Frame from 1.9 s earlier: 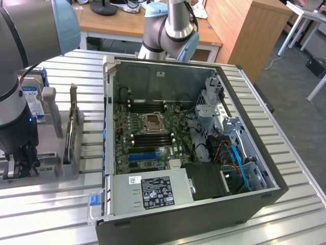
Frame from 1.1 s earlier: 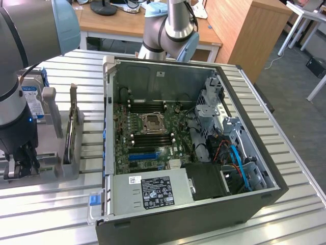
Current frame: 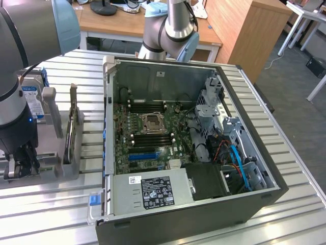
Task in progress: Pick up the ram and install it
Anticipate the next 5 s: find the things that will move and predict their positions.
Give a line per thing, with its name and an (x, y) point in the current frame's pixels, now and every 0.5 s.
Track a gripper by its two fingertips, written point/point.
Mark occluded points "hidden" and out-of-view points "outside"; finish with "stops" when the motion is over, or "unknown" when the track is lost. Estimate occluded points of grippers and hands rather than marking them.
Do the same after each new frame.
green RAM stick: (25, 173) (25, 173) (25, 173) (25, 173) (25, 173) (25, 172) (24, 171) (23, 169) (23, 168) (21, 165) (19, 160)
black two-finger gripper: (36, 173)/(37, 170) (36, 173)/(37, 170) (36, 173)/(37, 170) (36, 173)/(37, 170) (36, 173)/(37, 170) (35, 171)/(36, 169) (33, 170)/(34, 168) (32, 168)/(33, 166) (31, 167)/(32, 165) (30, 163)/(31, 161) (28, 159)/(29, 157)

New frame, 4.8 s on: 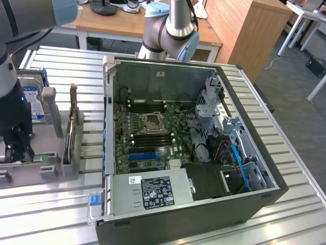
green RAM stick: (20, 162) (18, 158) (16, 153) (14, 149) (12, 143) (11, 139) (9, 135) (7, 130) (6, 126) (6, 122) (5, 119)
black two-finger gripper: (29, 161)/(30, 159) (26, 157)/(27, 155) (24, 152)/(25, 150) (21, 148)/(22, 145) (19, 142)/(20, 140) (17, 138)/(18, 136) (14, 134)/(15, 132) (12, 130)/(13, 128) (11, 125)/(12, 123) (9, 122)/(10, 120) (8, 118)/(9, 116)

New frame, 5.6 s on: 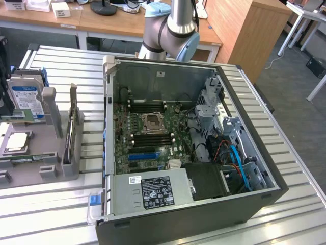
green RAM stick: (5, 115) (4, 111) (3, 105) (3, 100) (2, 95) (1, 90) (1, 85) (1, 83) (1, 83) (3, 83) (5, 83)
black two-finger gripper: (6, 115)/(7, 113) (4, 110)/(5, 108) (2, 104)/(3, 102) (1, 99)/(2, 97) (0, 94)/(1, 92) (0, 90)/(0, 88) outside outside outside outside (10, 82)/(11, 80)

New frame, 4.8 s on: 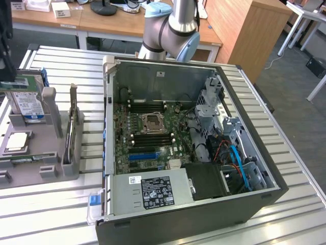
green RAM stick: (4, 83) (8, 83) (14, 83) (21, 83) (28, 83) (35, 84) (42, 84) (49, 84) (58, 85) (68, 85) (78, 85)
black two-finger gripper: (7, 82)/(8, 80) (16, 82)/(17, 80) (25, 82)/(26, 80) (35, 83)/(36, 81) (42, 83)/(43, 81) (50, 83)/(50, 81) (57, 84)/(58, 81) (65, 84)/(65, 82) (74, 84)/(74, 82) (84, 85)/(84, 83) (93, 85)/(94, 83)

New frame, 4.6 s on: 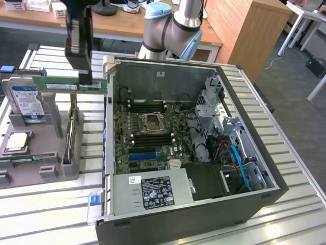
green RAM stick: (70, 85) (80, 85) (91, 86) (101, 86) (111, 86) (122, 87) (138, 88) (148, 88) (154, 88) (159, 88) (165, 89)
black two-finger gripper: (86, 85)/(86, 83) (95, 85)/(96, 83) (105, 85)/(106, 83) (116, 86)/(116, 84) (125, 86)/(125, 84) (136, 86)/(136, 84) (152, 87)/(152, 85) (162, 87)/(162, 85) (168, 88)/(167, 86) (173, 88)/(173, 86) (179, 88)/(179, 86)

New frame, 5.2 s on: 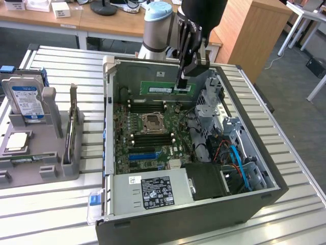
green RAM stick: (168, 89) (171, 89) (173, 89) (174, 89) (174, 88) (173, 85) (171, 82) (170, 79) (170, 77) (169, 74) (168, 72)
black two-finger gripper: (181, 88)/(181, 86) (185, 89)/(185, 87) (187, 89)/(187, 87) (188, 89)/(187, 87) (187, 87)/(187, 85) (186, 85)/(185, 83) (185, 82)/(184, 80) (184, 79)/(183, 77) (183, 77)/(182, 75) (182, 74)/(181, 72) (180, 72)/(180, 70)

